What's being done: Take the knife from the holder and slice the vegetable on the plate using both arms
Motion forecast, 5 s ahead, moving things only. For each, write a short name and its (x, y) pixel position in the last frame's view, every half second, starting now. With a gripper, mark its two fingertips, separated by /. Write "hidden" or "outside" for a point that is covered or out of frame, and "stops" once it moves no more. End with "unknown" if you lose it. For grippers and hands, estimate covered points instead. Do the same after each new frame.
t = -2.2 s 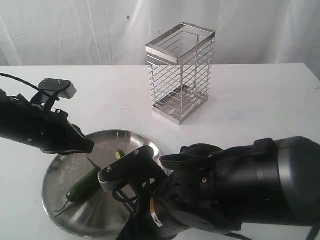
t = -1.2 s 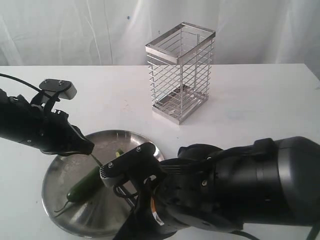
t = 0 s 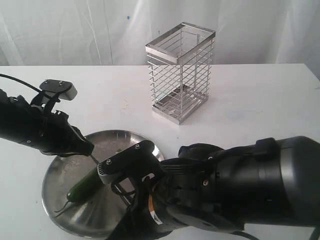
black knife: (118, 187) (117, 189) (117, 190) (117, 191) (117, 191) (117, 191) (117, 191) (119, 192) (118, 197) (115, 196) (113, 191)
robot's left gripper: (93, 150)/(94, 151) (93, 151)/(95, 151) (93, 151)/(95, 152) (95, 160)/(96, 160) (96, 164)/(98, 164) (99, 165)/(100, 165) (95, 161)/(97, 161) (97, 167)/(98, 167) (101, 162)/(103, 162) (102, 171)/(103, 171) (102, 178)/(103, 179)
robot's right gripper: (135, 223)/(145, 216) (132, 227)/(142, 219) (135, 229)/(145, 221) (135, 229)/(144, 221) (134, 229)/(144, 221) (135, 229)/(145, 221) (135, 229)/(145, 221) (139, 231)/(149, 223) (137, 236)/(146, 228) (130, 232)/(140, 224) (131, 227)/(140, 219)

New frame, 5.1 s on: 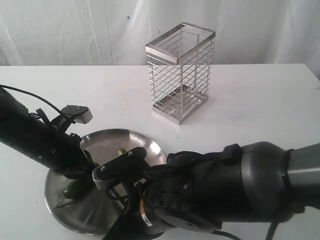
black knife: (113, 190) (112, 189) (110, 187) (110, 183) (117, 169) (122, 165) (117, 174) (116, 176) stops
green cucumber: (82, 185) (79, 183) (77, 181) (75, 180) stops
robot's left gripper: (102, 178)/(103, 179) (102, 178)/(103, 178) (102, 180)/(103, 180) (105, 155)/(106, 156) (102, 138)/(103, 139) (100, 142)/(102, 142) (94, 122)/(96, 123) (57, 97)/(58, 97) (3, 91)/(4, 92) outside outside
robot's right gripper: (130, 227)/(139, 219) (124, 226)/(133, 219) (124, 226)/(133, 218) (126, 224)/(136, 217) (125, 202)/(134, 195) (135, 198)/(144, 191) (130, 196)/(140, 189) (129, 200)/(137, 194) (123, 205)/(142, 191) (109, 176)/(129, 164) (123, 157)/(124, 156)

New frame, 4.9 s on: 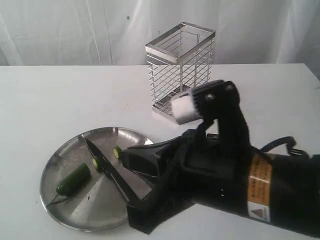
robot's right gripper: (123, 157)/(127, 155) (129, 151)/(129, 151) (147, 154)/(147, 154) (203, 132)/(203, 132) (317, 152)/(317, 152) outside (315, 179)/(315, 179) stops

